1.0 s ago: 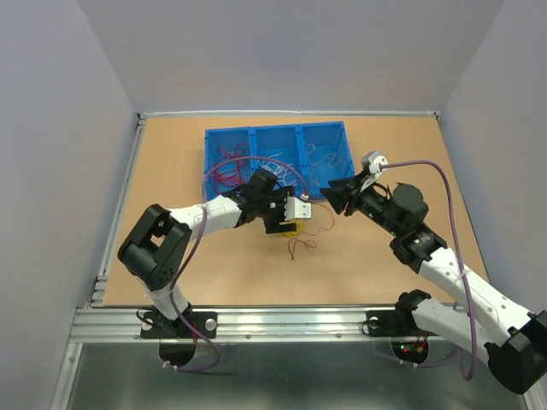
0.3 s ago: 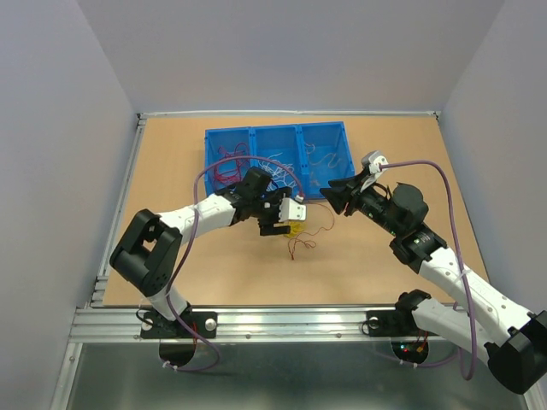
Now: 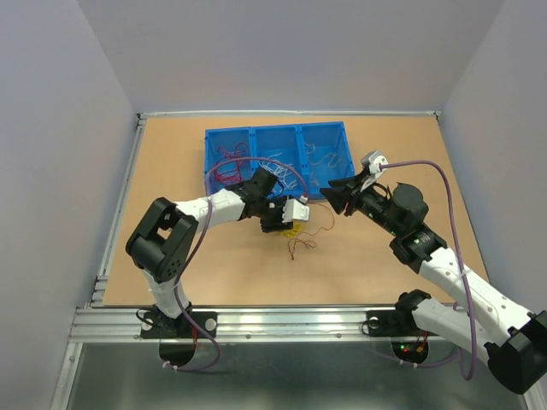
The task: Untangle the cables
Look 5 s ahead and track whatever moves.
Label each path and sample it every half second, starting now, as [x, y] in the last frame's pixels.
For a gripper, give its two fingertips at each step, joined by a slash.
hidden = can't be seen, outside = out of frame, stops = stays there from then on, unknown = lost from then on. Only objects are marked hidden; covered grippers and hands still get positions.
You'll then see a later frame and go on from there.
yellow cable: [294, 228] [296, 215] [302, 186] [317, 169] [319, 162] stops
thin red cable: [310, 231] [310, 231] [310, 231] [310, 231] [310, 231] [310, 231] [307, 230] [300, 228] [280, 203] [242, 163] [232, 160]
robot's left gripper: [286, 218]/[285, 231] [289, 211]/[289, 211] [292, 184]/[292, 184] [317, 129]/[323, 138] [293, 158]/[307, 182] [304, 207]/[311, 235] [302, 225]/[306, 250] [307, 234]/[307, 234] [290, 185]/[290, 185] [238, 147]/[238, 147] [231, 148]/[231, 148]
robot's right gripper: [320, 188]/[327, 182] [328, 187]/[336, 181] [338, 183]/[346, 178] [364, 179]/[372, 176] [361, 180]/[368, 177] [360, 181]/[368, 177] [359, 182]/[368, 178] [361, 183]/[370, 179] stops

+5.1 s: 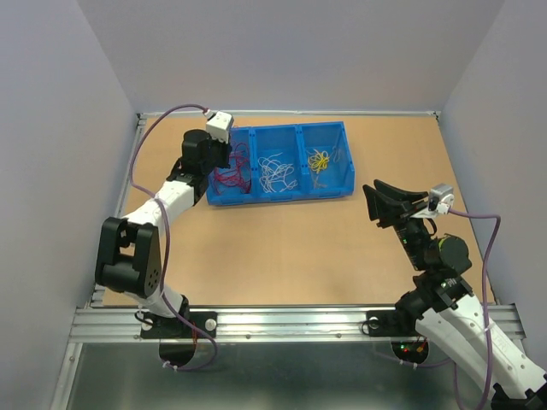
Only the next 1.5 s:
robot's left gripper: [230, 147]/[230, 148] [216, 142]/[237, 149] [183, 135]/[214, 138] [174, 153]/[209, 163]
robot's right gripper: [365, 183]/[374, 179] [364, 183]/[374, 180] [361, 187]/[387, 175] [360, 189]/[386, 177]

